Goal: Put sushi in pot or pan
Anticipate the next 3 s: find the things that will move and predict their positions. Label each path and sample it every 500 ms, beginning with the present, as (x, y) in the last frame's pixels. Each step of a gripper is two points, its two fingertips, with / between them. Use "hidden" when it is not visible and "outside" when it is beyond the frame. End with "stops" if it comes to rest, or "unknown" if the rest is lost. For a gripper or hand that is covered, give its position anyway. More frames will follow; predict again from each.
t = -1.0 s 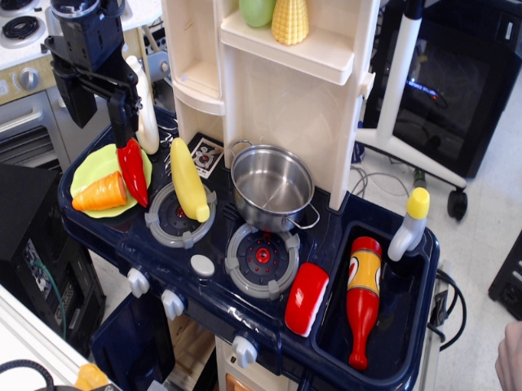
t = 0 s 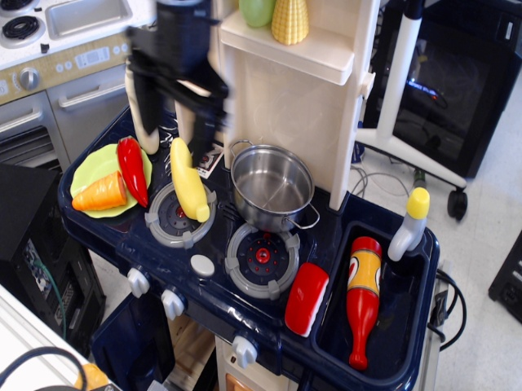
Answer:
red and white sushi: (307, 299) (307, 299) (307, 299) (307, 300) (297, 265) (273, 177) (280, 168)
black robot gripper: (150, 134)/(197, 162) (264, 185)/(320, 212) (286, 259)/(342, 289) (284, 284)/(334, 305) (274, 266)/(318, 281) (252, 183)/(292, 195) (229, 163)/(273, 179)

